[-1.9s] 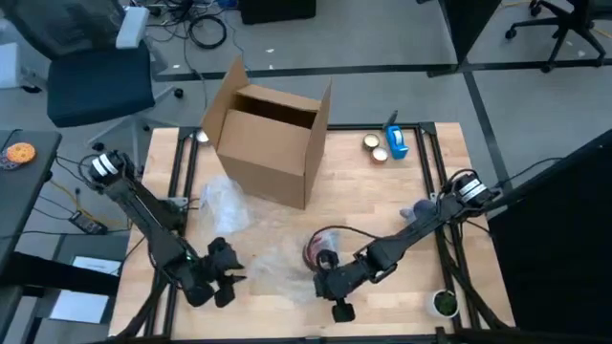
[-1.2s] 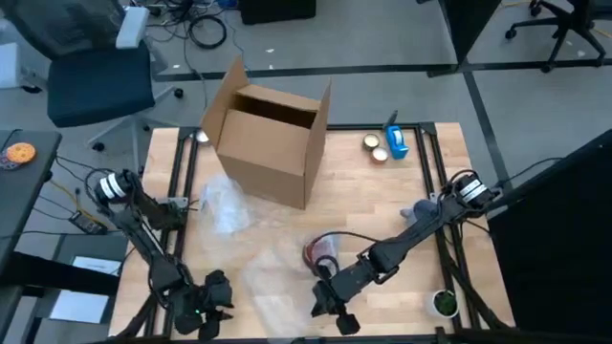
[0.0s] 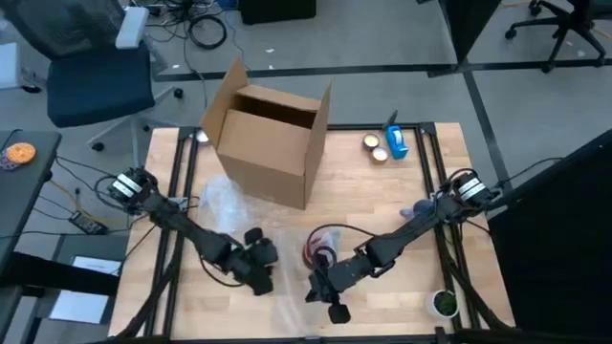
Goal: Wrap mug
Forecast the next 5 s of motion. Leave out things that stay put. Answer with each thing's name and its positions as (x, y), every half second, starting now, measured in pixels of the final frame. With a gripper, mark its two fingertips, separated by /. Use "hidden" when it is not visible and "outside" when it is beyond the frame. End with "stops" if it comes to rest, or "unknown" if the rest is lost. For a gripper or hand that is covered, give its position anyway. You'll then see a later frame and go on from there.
clear bubble wrap sheet: (297, 279) (307, 276) (300, 278) (291, 280) (291, 280) (292, 279) (297, 277) (307, 269) (318, 259) (313, 255) (310, 255)
left gripper: (274, 265)/(272, 272) (299, 250)/(300, 262) (273, 269)/(271, 279) (240, 291)/(235, 299) (250, 298)/(245, 306) (266, 298)/(263, 304) (279, 285)/(277, 289) (292, 267)/(291, 269) (298, 247)/(297, 249) (295, 250)/(294, 252) (292, 258)/(291, 260)
right gripper: (305, 299)/(307, 302) (305, 290)/(306, 293) (303, 286)/(304, 289) (302, 284)/(303, 288) (302, 285)/(303, 288) (302, 284)/(303, 288) (302, 287)/(304, 290) (314, 305)/(316, 309) (312, 306)/(313, 311) (311, 277)/(310, 287) (310, 254)/(310, 268)

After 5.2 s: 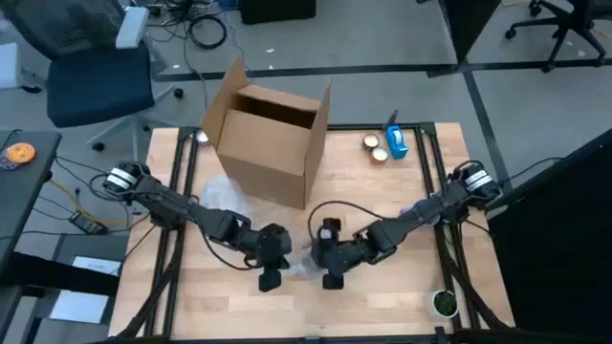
left gripper: (291, 264)/(290, 267) (289, 273)/(287, 275) (292, 280)/(290, 283) (266, 277)/(263, 280) (238, 279)/(235, 283) (237, 268)/(231, 279) (251, 245)/(247, 263) (273, 246)/(270, 261) (297, 252)/(293, 261) (310, 255)/(307, 263) (312, 255)/(310, 262)

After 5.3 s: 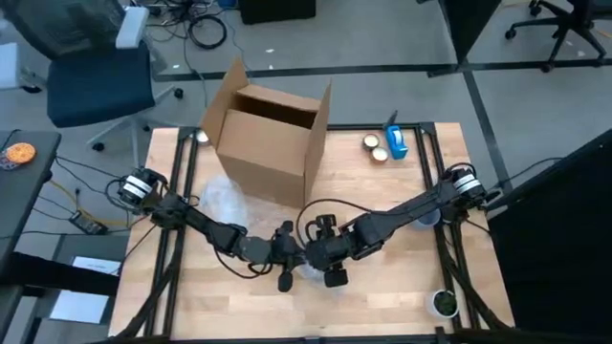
left gripper: (313, 255)/(311, 262) (317, 248)/(315, 255) (315, 251)/(313, 258) (309, 258)/(306, 264) (311, 257)/(307, 269) (321, 252)/(317, 273) (312, 258)/(308, 279) (297, 265)/(295, 286) (297, 271)/(295, 290) (305, 273)/(304, 292) (305, 275)/(303, 295)
right gripper: (306, 249)/(312, 267) (307, 249)/(315, 268) (305, 258)/(313, 274) (303, 259)/(309, 272) (305, 261)/(310, 271) (313, 265)/(319, 274) (311, 264)/(316, 272) (307, 262)/(311, 270) stops

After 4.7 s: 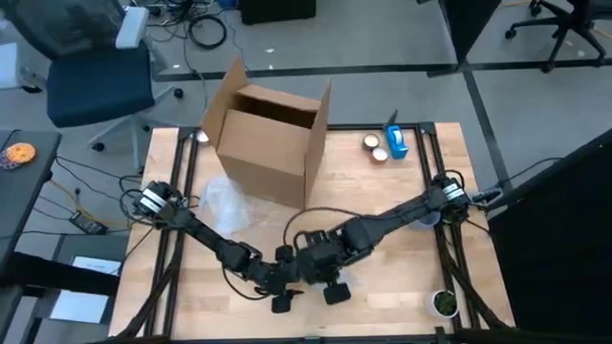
clear bubble wrap sheet: (322, 260) (320, 256) (315, 248) (316, 249) (317, 249) (318, 250) (320, 250) (322, 250) (322, 253) stops
left gripper: (306, 273)/(305, 292) (305, 276)/(301, 296) (304, 277)/(300, 297) (296, 277)/(293, 297) (288, 277)/(286, 297) (285, 276)/(284, 296) stops
right gripper: (308, 266)/(315, 280) (304, 257)/(310, 269) (303, 253)/(309, 265) (304, 251)/(309, 262) (304, 248)/(310, 260) (306, 247)/(311, 259) (307, 247)/(313, 259) (310, 247)/(315, 258) (309, 251)/(314, 262) (308, 255)/(314, 267) (310, 260)/(317, 270)

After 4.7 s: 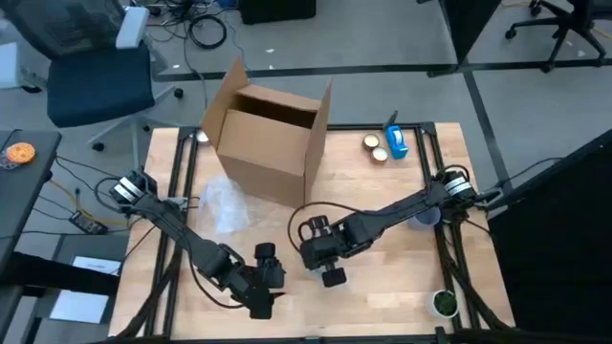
red mug: (318, 247) (323, 249) (329, 251) (326, 255) (326, 255) (327, 255) (328, 256) (331, 260) (334, 263) (334, 259) (329, 254)
clear bubble wrap sheet: (321, 256) (323, 257) (324, 260) (322, 263) (323, 264) (324, 264) (325, 265) (329, 264) (332, 264) (332, 260) (328, 255)
left gripper: (286, 272)/(286, 293) (284, 273)/(284, 294) (284, 273)/(284, 294) (284, 273)/(284, 294) (284, 273)/(284, 294) (285, 273)/(284, 294) (285, 272)/(284, 293) (285, 272)/(284, 293) (285, 272)/(284, 293) (291, 269)/(288, 290) (285, 258)/(283, 279)
right gripper: (308, 256)/(314, 269) (312, 262)/(318, 271) (320, 267)/(329, 275) (314, 269)/(320, 278) (313, 267)/(318, 275) (311, 264)/(317, 271) (313, 263)/(319, 270) (320, 264)/(327, 272) (326, 266)/(335, 273) (324, 265)/(332, 272) (319, 260)/(327, 269)

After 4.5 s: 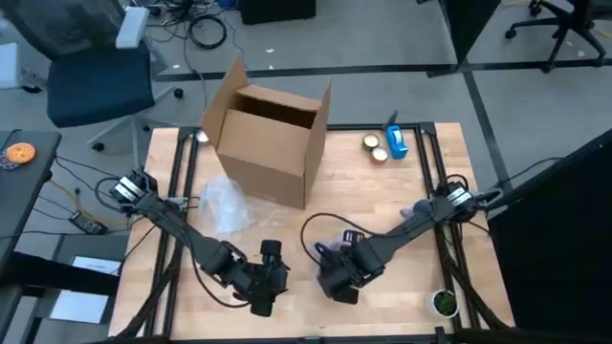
red mug: (334, 259) (329, 254) (325, 249) (320, 241) (315, 223) (309, 204) (312, 228) (316, 251) (317, 269) (304, 265) (303, 203)
clear bubble wrap sheet: (332, 260) (328, 255) (324, 250) (319, 242) (313, 224) (307, 205) (310, 231) (312, 256) (313, 276) (300, 274) (299, 208)
open cardboard box: (269, 140) (269, 140) (269, 140) (269, 140) (269, 140) (269, 140) (267, 151) (266, 163) (266, 178) (269, 192) (270, 194)
folded bubble wrap: (225, 207) (225, 207) (225, 207) (225, 207) (225, 207) (225, 207) (220, 213) (215, 219) (211, 227) (208, 235) (208, 236)
left gripper: (291, 269)/(288, 290) (285, 258)/(283, 279) (278, 247)/(278, 269) (271, 225)/(271, 247) (260, 162)/(256, 178) (249, 98)/(241, 109) (246, 112)/(239, 120) (244, 126)/(238, 131) (241, 144)/(236, 147) (237, 162)/(234, 166) (248, 167)/(250, 191)
right gripper: (324, 265)/(332, 272) (319, 260)/(327, 269) (313, 255)/(323, 265) (308, 248)/(318, 259) (303, 230)/(313, 242) (297, 213)/(308, 226) (305, 234)/(312, 249) (312, 254)/(315, 273) (316, 270)/(317, 291) (312, 263)/(313, 293) (314, 203)/(313, 233)

